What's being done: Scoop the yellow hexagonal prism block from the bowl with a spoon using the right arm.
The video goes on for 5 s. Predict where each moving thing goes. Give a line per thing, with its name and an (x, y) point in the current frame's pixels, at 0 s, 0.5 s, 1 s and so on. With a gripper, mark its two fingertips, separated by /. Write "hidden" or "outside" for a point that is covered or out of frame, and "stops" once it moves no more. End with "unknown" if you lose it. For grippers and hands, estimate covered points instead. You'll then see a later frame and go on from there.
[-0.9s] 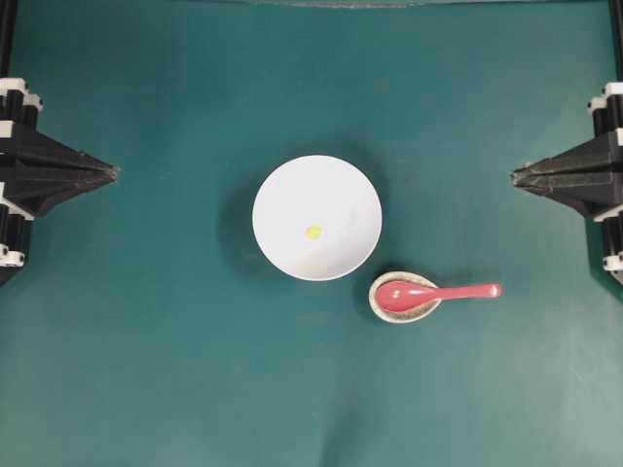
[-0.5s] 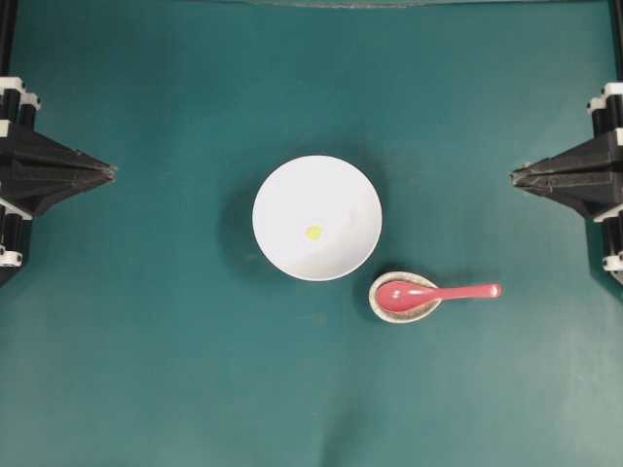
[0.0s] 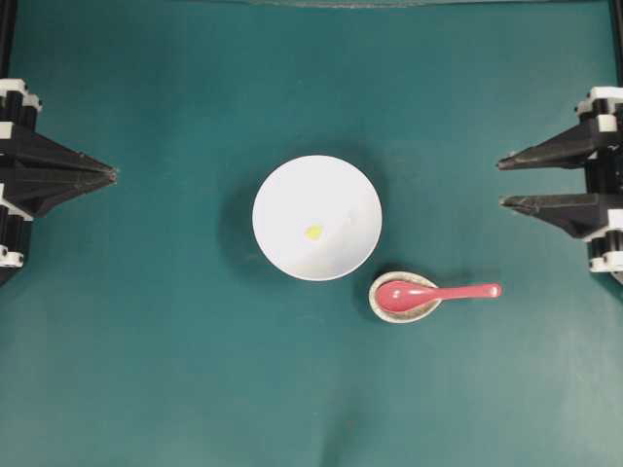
red spoon: (432, 295) (432, 295) (432, 295) (432, 295) (432, 295) (432, 295) (432, 295) (431, 297) (415, 278) (396, 240) (380, 209)
robot's left gripper: (105, 158)/(104, 169) (106, 159)/(105, 170) (106, 159)/(105, 170) (106, 159)/(105, 170) (106, 159)/(105, 169) (106, 159)/(105, 170) (106, 159)/(105, 170) (107, 160)/(106, 171) (108, 160)/(107, 171) (115, 162)/(114, 173) (119, 164)/(119, 175)
robot's right gripper: (512, 218)/(507, 149) (465, 242)/(460, 179) (454, 273)/(450, 219) (455, 309)/(450, 256) (457, 316)/(453, 266) (452, 316)/(449, 266) (451, 312)/(449, 271) (451, 308)/(449, 275) (445, 306)/(442, 272) (410, 243)/(412, 210) (401, 222)/(405, 191)

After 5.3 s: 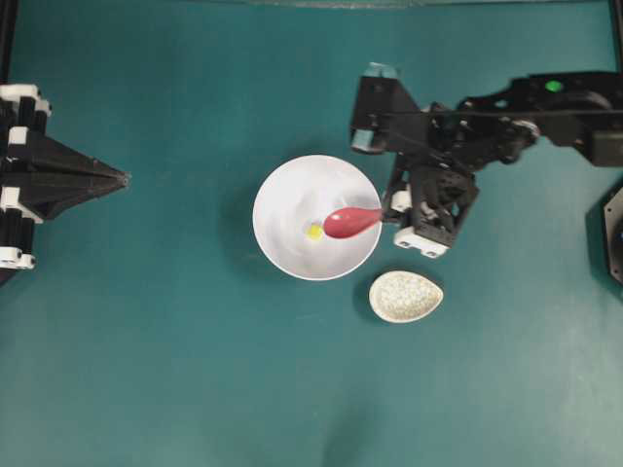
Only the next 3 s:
red spoon: (366, 219) (364, 210) (359, 220) (342, 221) (319, 218) (304, 208) (319, 186)
yellow hexagonal prism block: (313, 233) (313, 233) (313, 232) (299, 230) (280, 221) (264, 210) (281, 186)
robot's right gripper: (385, 229)/(390, 199) (383, 220)/(391, 190) (375, 231)/(382, 201) (360, 233)/(367, 203) (328, 225)/(335, 195) (311, 217)/(318, 187) (325, 197)/(332, 163)

